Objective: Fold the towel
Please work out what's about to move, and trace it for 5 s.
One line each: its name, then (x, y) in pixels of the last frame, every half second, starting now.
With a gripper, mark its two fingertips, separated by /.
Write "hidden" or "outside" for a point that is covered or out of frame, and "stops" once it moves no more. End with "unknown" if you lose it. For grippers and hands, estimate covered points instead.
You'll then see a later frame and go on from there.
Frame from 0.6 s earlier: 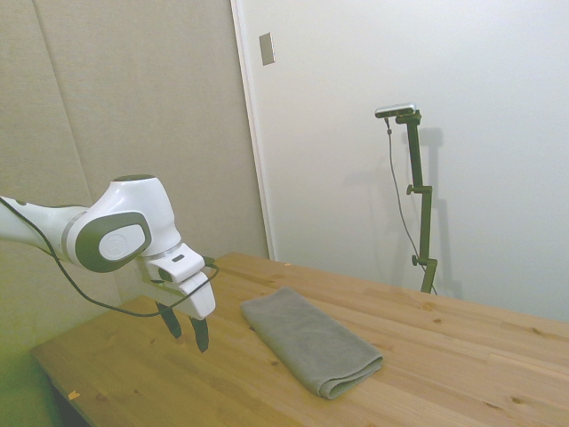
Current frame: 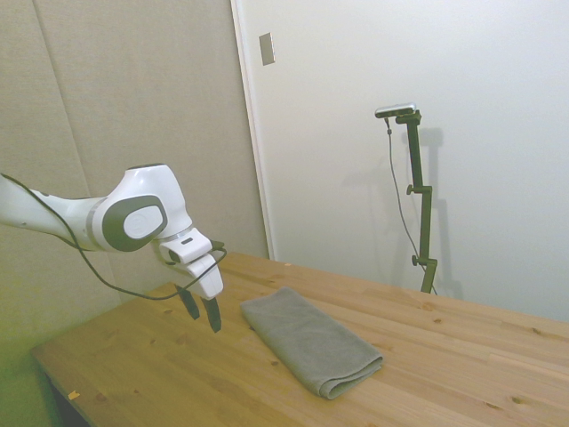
gripper: (219, 327)/(200, 315) (241, 295)/(229, 288) (254, 290)/(244, 288) (262, 285)/(253, 287) (265, 288)/(256, 290) (264, 292)/(256, 295) (267, 295)/(259, 298) (273, 299)/(265, 301) (276, 302)/(267, 305) (274, 305)/(266, 307) (270, 302)/(267, 303)

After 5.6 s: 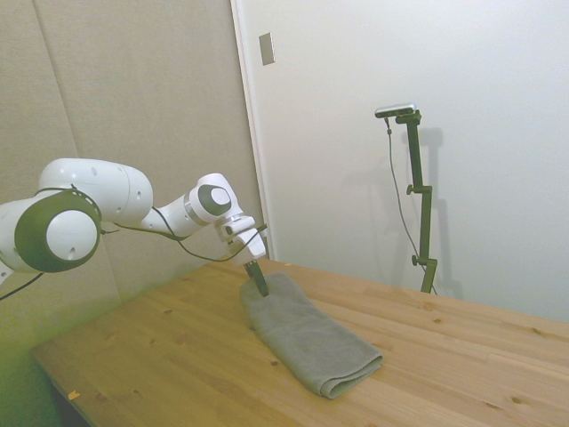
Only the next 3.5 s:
gray towel: (307, 334) (306, 330) (305, 326) (313, 332) (323, 343) (324, 352) stops
gripper: (265, 292)/(265, 292) (266, 282)/(266, 282) (274, 278)/(274, 278) (295, 293)/(295, 293) (309, 322)/(309, 322) (313, 332)/(313, 332) (311, 338)/(305, 331) (233, 338)/(217, 327)

